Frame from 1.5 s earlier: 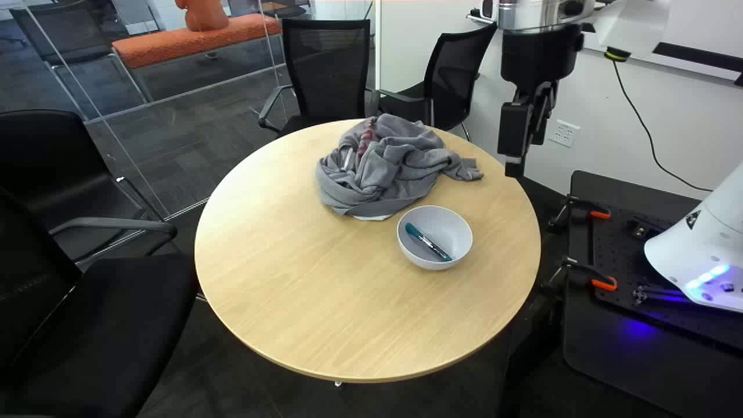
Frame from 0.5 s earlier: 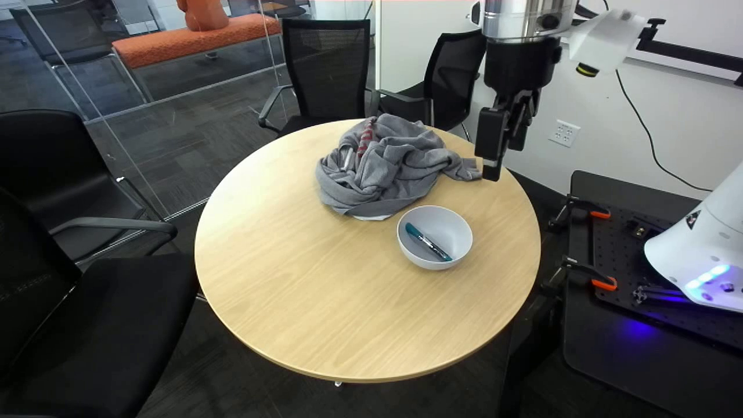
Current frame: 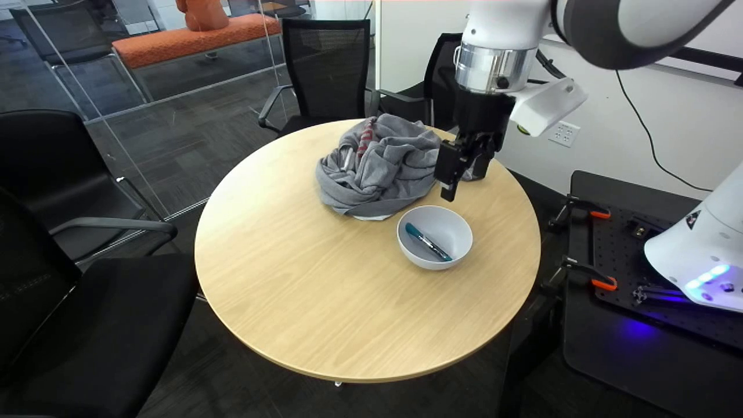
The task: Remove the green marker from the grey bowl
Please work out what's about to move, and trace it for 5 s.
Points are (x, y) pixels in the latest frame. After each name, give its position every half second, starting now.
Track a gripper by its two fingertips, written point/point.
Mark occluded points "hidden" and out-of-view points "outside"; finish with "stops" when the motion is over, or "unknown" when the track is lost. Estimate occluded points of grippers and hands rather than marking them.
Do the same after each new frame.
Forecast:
green marker: (428, 242) (428, 242) (428, 242) (428, 242) (428, 242) (428, 242) (428, 242) (429, 241) (433, 239) (439, 225) (435, 209)
gripper: (476, 176)/(448, 196) (474, 196)/(445, 217) (473, 203)/(444, 224) (471, 205)/(443, 225) (456, 219)/(432, 241) (443, 233)/(423, 251) (434, 240)/(428, 245) (432, 240)/(427, 244) (437, 237)/(433, 241) (445, 222)/(441, 227) (439, 206)/(434, 210)

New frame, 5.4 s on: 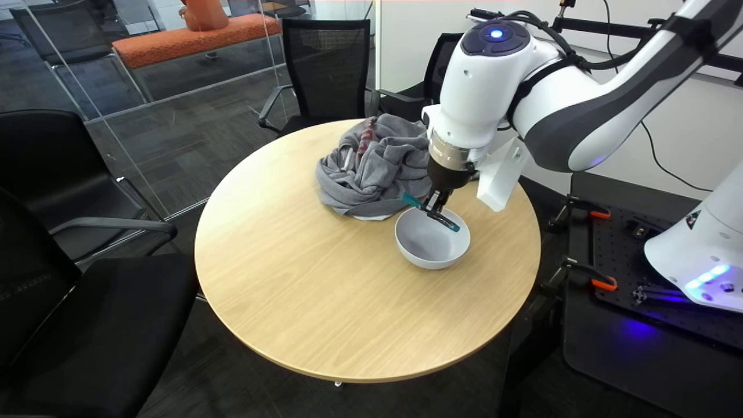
green marker: (431, 212) (434, 230) (441, 250) (448, 270) (447, 277) (442, 287) (428, 302) (417, 309) (411, 310) (414, 322) (415, 326)
gripper: (435, 210)/(432, 216) (437, 227)/(436, 234) (442, 243)/(443, 250) (450, 264)/(452, 272) (450, 271)/(452, 279) (445, 280)/(447, 287) (430, 297)/(433, 305) (418, 304)/(420, 311) (413, 304)/(415, 311) (409, 296)/(415, 318) (405, 286)/(417, 326)

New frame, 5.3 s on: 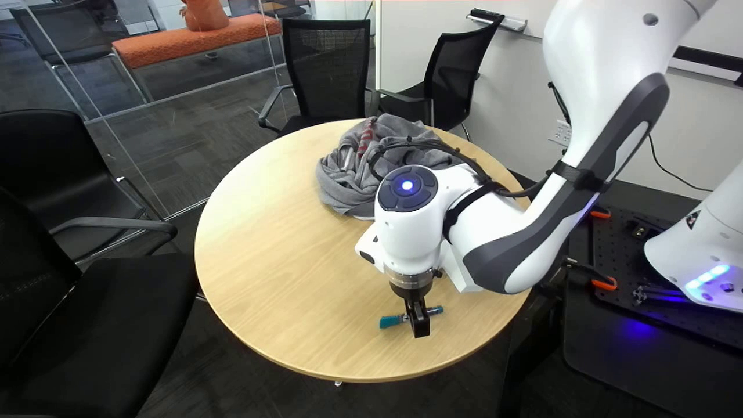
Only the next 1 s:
gripper: (405, 287)/(417, 327) (404, 286)/(418, 329) (415, 260)/(430, 305)

